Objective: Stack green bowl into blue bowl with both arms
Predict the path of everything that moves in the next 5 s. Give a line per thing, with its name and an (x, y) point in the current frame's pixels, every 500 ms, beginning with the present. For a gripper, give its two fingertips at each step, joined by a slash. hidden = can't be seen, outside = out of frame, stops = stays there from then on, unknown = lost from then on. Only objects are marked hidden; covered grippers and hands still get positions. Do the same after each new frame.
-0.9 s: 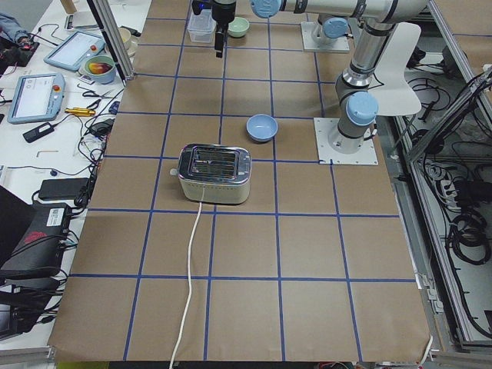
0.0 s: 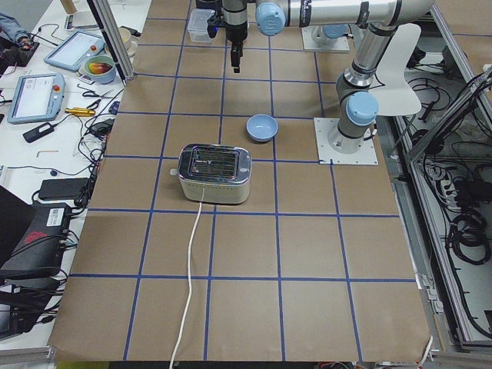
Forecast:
blue bowl: (262, 128) (262, 128) (260, 125) (257, 121) (255, 117) (238, 91) (223, 69) (221, 73) stops
green bowl: (238, 27) (238, 27) (237, 27) (237, 27) (237, 27) hidden hidden (241, 15) (232, 21) (220, 29) (214, 38)
right gripper: (237, 73)/(236, 68) (253, 100)/(252, 94) (255, 106)/(255, 101) (255, 108)/(255, 105) (255, 111)/(255, 108) (238, 84)/(238, 82) (223, 62)/(223, 60) stops
left gripper: outside outside outside outside (231, 22)/(230, 20) (234, 17)/(233, 15) (236, 12)/(235, 10) (235, 11)/(233, 9) (227, 16)/(226, 14) (217, 23)/(216, 21) (212, 31)/(212, 29)

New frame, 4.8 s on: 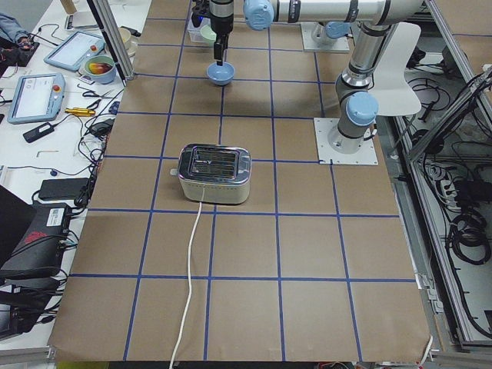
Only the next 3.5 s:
green bowl: (213, 33) (216, 45) (218, 57) (221, 68) stops
left gripper: (211, 28)/(211, 25) (214, 37)/(213, 34) (216, 46)/(215, 42) (218, 54)/(217, 49) outside outside outside outside

